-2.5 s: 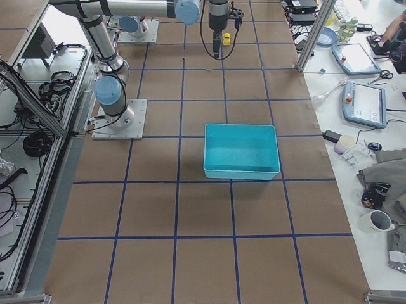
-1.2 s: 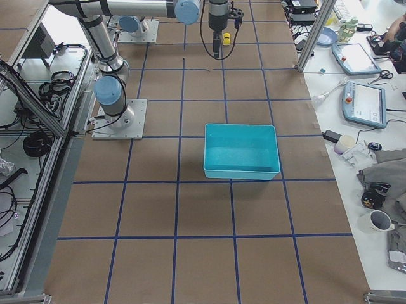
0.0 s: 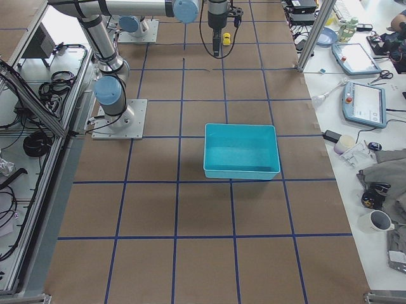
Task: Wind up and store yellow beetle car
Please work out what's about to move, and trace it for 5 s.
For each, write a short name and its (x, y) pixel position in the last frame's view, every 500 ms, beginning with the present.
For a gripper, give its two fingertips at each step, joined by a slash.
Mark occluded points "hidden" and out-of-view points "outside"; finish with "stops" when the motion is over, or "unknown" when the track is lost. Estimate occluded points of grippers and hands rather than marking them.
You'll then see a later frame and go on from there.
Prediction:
robot's left gripper: outside outside outside outside (223, 7)/(211, 11) (232, 21)/(219, 23) (234, 31)/(222, 31) (235, 35)/(223, 34) (233, 37)/(221, 36) (232, 38)/(221, 38) (230, 38)/(224, 38)

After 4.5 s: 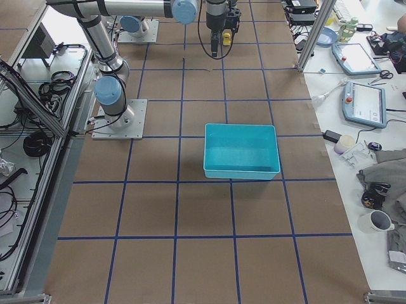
yellow beetle toy car: (226, 39) (227, 38) (227, 37) (227, 34) (227, 31) (227, 29) (227, 27) (227, 25) (229, 46) (232, 69) (236, 96)
robot's left gripper: (232, 38)/(221, 38) (230, 38)/(224, 38) (231, 37)/(225, 37) (230, 35)/(224, 35) (230, 31)/(225, 31) (230, 28)/(224, 28) (230, 25)/(224, 26) (230, 23)/(224, 24) (234, 21)/(221, 22) (235, 20)/(222, 22) (234, 10)/(222, 14)

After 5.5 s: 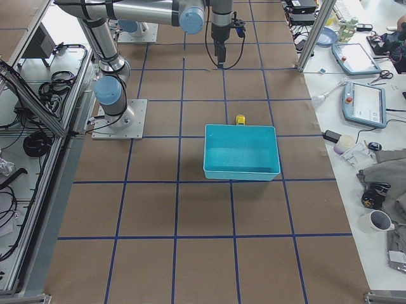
yellow beetle toy car: (240, 122) (240, 122) (240, 122) (240, 122) (240, 122) (240, 122) (240, 122) (244, 110) (248, 101) (245, 122) (241, 143)
robot's left gripper: outside/(223, 3) outside outside outside outside stops
robot's right gripper: (217, 57)/(220, 68) (223, 71)/(235, 80) (226, 90)/(242, 98) (233, 105)/(250, 109) (236, 115)/(253, 118) (232, 119)/(247, 123) (235, 123)/(242, 125) (240, 110)/(249, 112) (243, 100)/(252, 103) (235, 131)/(244, 134) (234, 151)/(243, 153)

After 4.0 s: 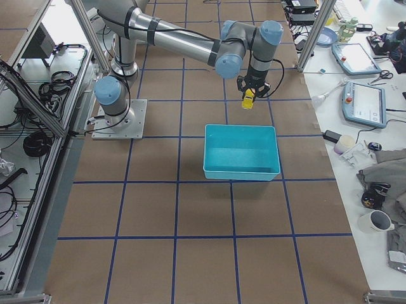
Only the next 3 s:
yellow beetle toy car: (248, 99) (245, 121) (242, 142) (240, 158) stops
robot's right gripper: (243, 99)/(252, 102) (235, 129)/(245, 132) (234, 150)/(243, 153) (232, 150)/(246, 154) (228, 128)/(245, 139) (228, 96)/(231, 112) (229, 71)/(224, 85)

